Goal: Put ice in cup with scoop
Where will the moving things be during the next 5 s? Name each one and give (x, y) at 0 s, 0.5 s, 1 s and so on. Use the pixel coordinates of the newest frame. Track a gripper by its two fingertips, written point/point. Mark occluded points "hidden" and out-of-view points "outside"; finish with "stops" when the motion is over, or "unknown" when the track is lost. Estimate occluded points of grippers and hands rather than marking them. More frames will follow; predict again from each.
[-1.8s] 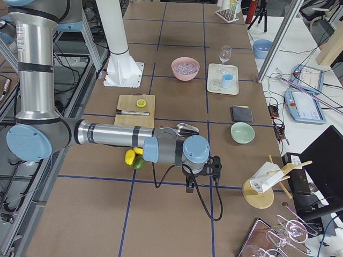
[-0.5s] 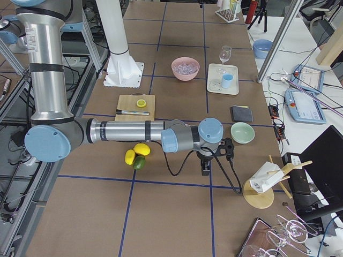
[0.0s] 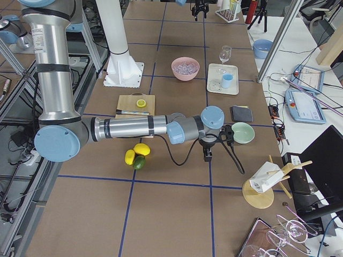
metal scoop: (185, 130) (185, 130) (185, 130) (185, 130) (185, 130) (185, 130) (185, 130) (185, 130) (185, 129) (185, 129) (193, 113)
robot's left gripper: (205, 18)/(197, 21) (201, 32)/(192, 33) (193, 45)/(182, 44) (185, 55)/(174, 53) (185, 57)/(174, 55) (185, 58)/(175, 56) stops
robot's right gripper: (204, 141)/(206, 158) (201, 126)/(202, 141) (196, 119)/(197, 133) (190, 111)/(189, 124) (178, 116)/(177, 129) (174, 124)/(172, 136) (173, 124)/(171, 135) (171, 125)/(170, 136) (170, 130)/(169, 134) (170, 129)/(170, 132) (176, 116)/(176, 119)

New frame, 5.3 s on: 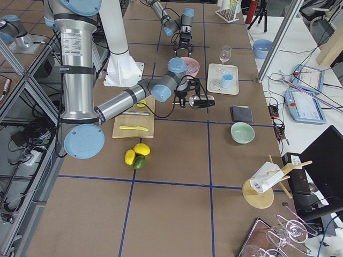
metal scoop: (199, 101) (206, 86) (212, 72) (205, 70) (201, 70) (198, 70) (195, 70) (192, 69) (190, 68) (188, 67) (187, 67)
robot's right gripper: (184, 103)/(185, 106) (194, 88)/(195, 91) (197, 80)/(198, 82) (193, 80)/(195, 81) (192, 77)/(194, 78) (191, 78)/(194, 79) (186, 79)/(189, 79) (183, 75)/(186, 76) (187, 72)/(190, 72) (185, 71)/(188, 71) (184, 70)/(187, 70)

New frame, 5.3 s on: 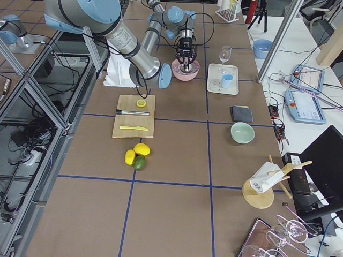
robot's right gripper: (185, 71)/(188, 71) (183, 71)/(186, 71) (182, 73)/(185, 73) (183, 73)/(186, 73) (183, 74)/(186, 74) (183, 75)/(186, 75) (183, 76)/(186, 76) (183, 77)/(186, 77) (184, 80)/(187, 80) stops

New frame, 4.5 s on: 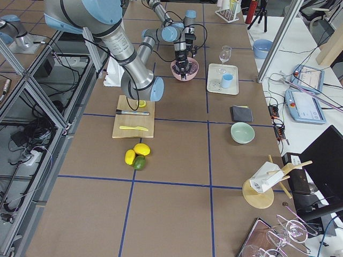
metal scoop: (183, 69) (183, 69) (182, 70) (181, 70) (183, 69) (188, 68) (198, 67) (209, 66) (217, 67) (220, 70) (223, 73)
robot's left gripper: (192, 60)/(180, 59) (192, 60)/(181, 59) (192, 61)/(181, 60) (192, 61)/(181, 60) (192, 61)/(181, 60) (194, 60)/(183, 59) (201, 51)/(190, 51) (208, 40)/(198, 42) (213, 27)/(204, 30) (214, 18)/(206, 22) (216, 6)/(210, 11)
robot's right gripper: (182, 80)/(185, 80) (182, 80)/(185, 80) (181, 81)/(184, 81) (180, 84)/(182, 83) (181, 83)/(184, 83) (186, 78)/(189, 79) (194, 77)/(197, 77) (200, 78)/(203, 79) (211, 76)/(213, 77) (216, 80)/(219, 81) (215, 82)/(218, 83)

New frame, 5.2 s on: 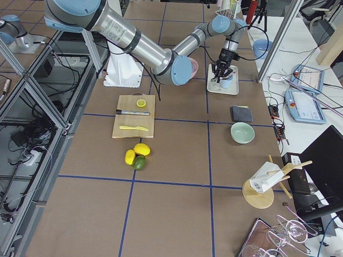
metal scoop: (225, 74) (222, 73) (220, 72) (219, 72) (219, 71) (218, 74) (217, 82) (217, 90) (213, 102) (205, 117) (200, 122)
robot's left gripper: (215, 3)/(208, 9) outside/(205, 5) outside/(205, 5) outside/(205, 5) outside/(205, 5) outside/(206, 5) (211, 0)/(206, 5) (209, 0)/(205, 6) (206, 1)/(202, 6) outside/(196, 2) outside
robot's right gripper: (214, 82)/(217, 83) (209, 79)/(212, 80) (209, 77)/(211, 79) (208, 75)/(211, 76) (209, 75)/(211, 76) (209, 74)/(211, 75) (210, 76)/(212, 77) (206, 90)/(208, 92) (194, 108)/(195, 110) (185, 128)/(186, 131) (181, 141)/(182, 144)

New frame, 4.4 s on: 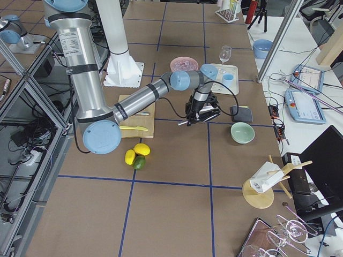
metal scoop: (206, 115) (201, 121) (195, 127) (192, 130) (191, 130) (189, 131) (189, 131) (189, 131) (189, 131) hidden hidden
robot's left gripper: outside/(197, 4) outside outside outside outside outside outside outside outside outside outside
robot's right gripper: (187, 123)/(188, 126) (182, 139)/(183, 142) (178, 137)/(179, 140) (175, 134)/(175, 137) (172, 131)/(172, 134) (172, 132)/(172, 140) (179, 128)/(178, 139) (192, 135)/(195, 148) (197, 148)/(203, 163) (197, 155)/(203, 171) (199, 153)/(203, 170)

